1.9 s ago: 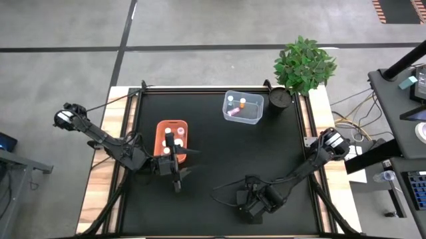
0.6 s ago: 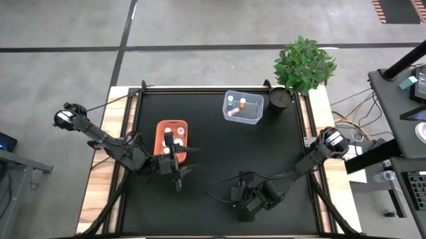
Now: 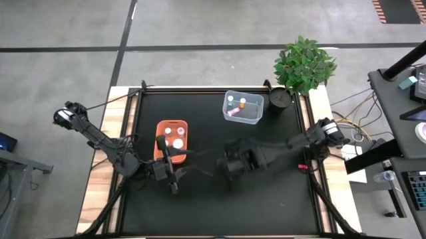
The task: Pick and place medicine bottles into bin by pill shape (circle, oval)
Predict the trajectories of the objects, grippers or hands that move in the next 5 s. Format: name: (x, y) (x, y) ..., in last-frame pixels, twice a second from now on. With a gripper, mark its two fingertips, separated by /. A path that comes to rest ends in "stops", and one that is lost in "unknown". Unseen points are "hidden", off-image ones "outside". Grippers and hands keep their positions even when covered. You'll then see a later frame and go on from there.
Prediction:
amber bottle with white cap: hidden hidden hidden (184, 113) (177, 122) (172, 132) (172, 133) (173, 135) (173, 137) (171, 138) (170, 139)
left gripper: (196, 165)/(195, 152) (194, 161)/(192, 148) (192, 157)/(188, 144) (190, 153)/(184, 141) (189, 151)/(182, 139) (178, 151)/(171, 140) (173, 152)/(167, 140) (171, 152)/(166, 140) (171, 152)/(166, 140) (172, 153)/(166, 141) (176, 160)/(173, 149)
right gripper: (236, 168)/(236, 159) (228, 120)/(230, 111) (211, 119)/(211, 110) (194, 118)/(191, 109) (181, 126)/(177, 118) (176, 135)/(171, 128) (176, 136)/(170, 129) (177, 138)/(172, 131) (179, 139)/(174, 131) (183, 139)/(178, 130) (199, 150)/(194, 139)

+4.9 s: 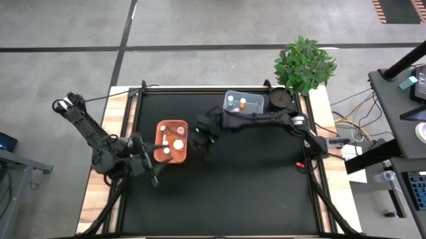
left gripper: (173, 157)/(169, 145) (186, 171)/(186, 165) (180, 151)/(180, 149) (174, 146)/(173, 144) (169, 143)/(169, 141) (173, 146)/(173, 144) (174, 147)/(174, 145) (174, 148)/(174, 146) (175, 149)/(175, 147) stops
right gripper: (193, 144)/(188, 133) (222, 173)/(218, 160) (259, 154)/(258, 141) (266, 148)/(266, 136) (272, 144)/(272, 132) stops

